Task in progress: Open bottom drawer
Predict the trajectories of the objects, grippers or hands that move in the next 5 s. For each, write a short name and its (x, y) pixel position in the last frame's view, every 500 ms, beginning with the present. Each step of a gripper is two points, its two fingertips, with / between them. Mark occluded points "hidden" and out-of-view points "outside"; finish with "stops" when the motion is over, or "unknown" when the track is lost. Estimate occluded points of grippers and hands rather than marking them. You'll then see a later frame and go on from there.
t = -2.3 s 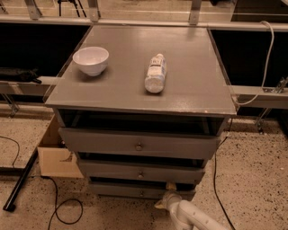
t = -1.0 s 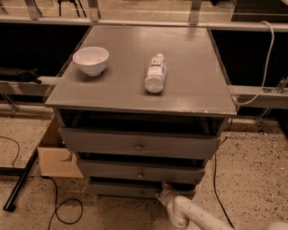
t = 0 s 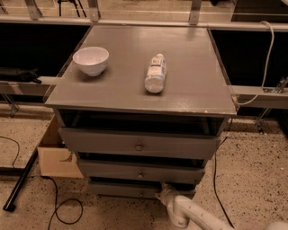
robot gripper with yellow fingers: (162, 182)/(156, 195) (166, 186)/(161, 197) (167, 188)/(163, 197) (167, 188)/(164, 197) (167, 188)/(164, 197) (173, 184)/(162, 206) (178, 192)/(167, 213) (182, 206)/(175, 219) (186, 220)/(183, 225) (194, 211)/(187, 228) (194, 207)/(184, 228)

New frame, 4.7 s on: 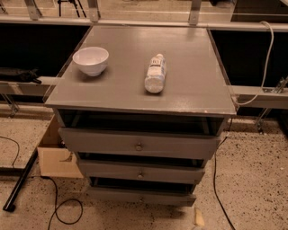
robot gripper with yellow fingers: (197, 208)/(188, 228) (191, 205)/(182, 228) (183, 199)/(175, 228) (181, 197)/(172, 228) (176, 192)/(167, 228) (174, 187)/(166, 222) (173, 184)/(164, 219) (170, 182)/(163, 215) (167, 181)/(162, 211) (166, 184)/(162, 206) (165, 188)/(163, 200)

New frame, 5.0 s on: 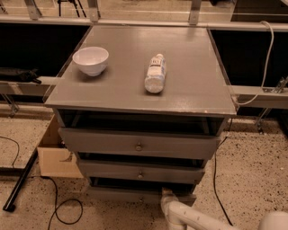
robot gripper with yellow fingers: (165, 188)/(163, 200) (165, 188)/(163, 200) (165, 190)/(164, 202) (167, 195)/(165, 206) (167, 195)/(165, 207) (167, 194)/(165, 209) (169, 190)/(165, 217) (169, 187)/(165, 221) (168, 184)/(165, 220) (168, 182)/(164, 216) (167, 183)/(164, 213)

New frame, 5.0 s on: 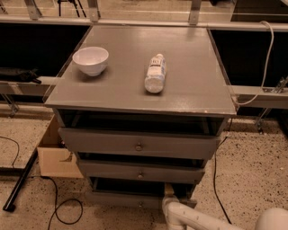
robot gripper with yellow fingers: (167, 183)/(164, 213) (167, 189)/(164, 206) (167, 192)/(165, 203) (168, 195)/(166, 206) (169, 197)/(166, 207) (169, 197)/(166, 208) (169, 197)/(166, 208) (169, 196)/(166, 208) (170, 189)/(167, 215) (170, 195)/(168, 209) (170, 197)/(168, 208)

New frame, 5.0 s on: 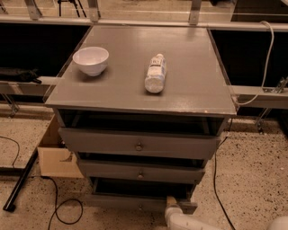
grey wooden drawer: (141, 194) (141, 195) (141, 196) (141, 197) (141, 199) (141, 199) (141, 199) (140, 201) (140, 202) stops
robot gripper with yellow fingers: (170, 197)/(168, 208) (171, 198)/(169, 209) (172, 199)/(170, 211) (173, 201)/(170, 213) (173, 204)/(171, 215) (173, 204)/(171, 216) (174, 205)/(171, 217) (174, 207)/(171, 218) (174, 208)/(171, 220) stops

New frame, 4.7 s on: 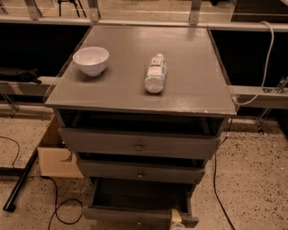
grey wooden drawer: (140, 203) (140, 203) (140, 204) (140, 206) (140, 206) (140, 206) (140, 206) (140, 207) (140, 208) (139, 210) (139, 212)
robot gripper with yellow fingers: (174, 209)/(172, 221) (174, 211)/(172, 222) (175, 213)/(172, 224) (175, 214)/(173, 226) (175, 215)/(173, 227) (175, 215)/(173, 227) (175, 216)/(173, 227) (175, 216)/(173, 228) (175, 219)/(174, 228) (176, 222)/(174, 228) (176, 225)/(174, 228)

